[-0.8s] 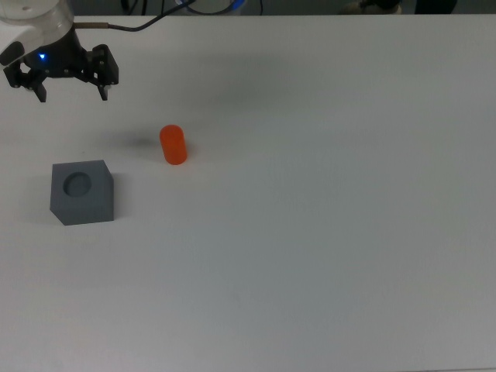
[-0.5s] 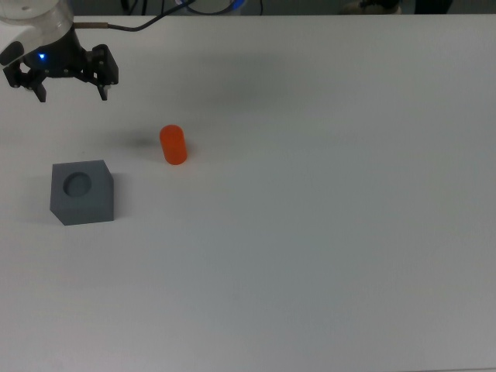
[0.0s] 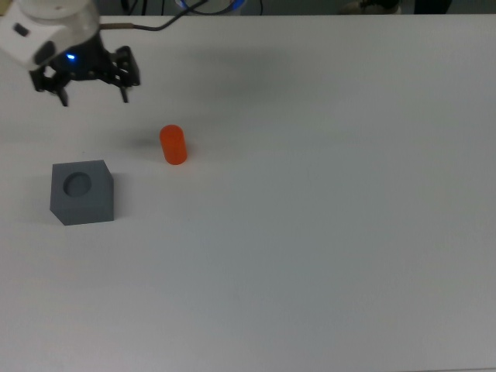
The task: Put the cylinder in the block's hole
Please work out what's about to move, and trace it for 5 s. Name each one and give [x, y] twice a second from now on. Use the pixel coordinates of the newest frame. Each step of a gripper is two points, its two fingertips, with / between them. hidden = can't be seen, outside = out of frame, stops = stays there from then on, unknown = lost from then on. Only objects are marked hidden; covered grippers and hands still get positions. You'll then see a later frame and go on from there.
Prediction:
orange cylinder: [174, 145] [174, 145] [174, 145] [172, 147] [112, 151] [81, 163] [66, 170] [70, 172] stops
gripper: [69, 102]/[124, 98] [142, 111]/[190, 102] [155, 142]/[198, 131] [165, 146]/[189, 139] [98, 145]/[127, 143] [49, 149]/[79, 150] [49, 163]/[78, 164] [58, 162]/[86, 162] [47, 159]/[95, 159] [28, 120]/[84, 121] [22, 95]/[79, 98]

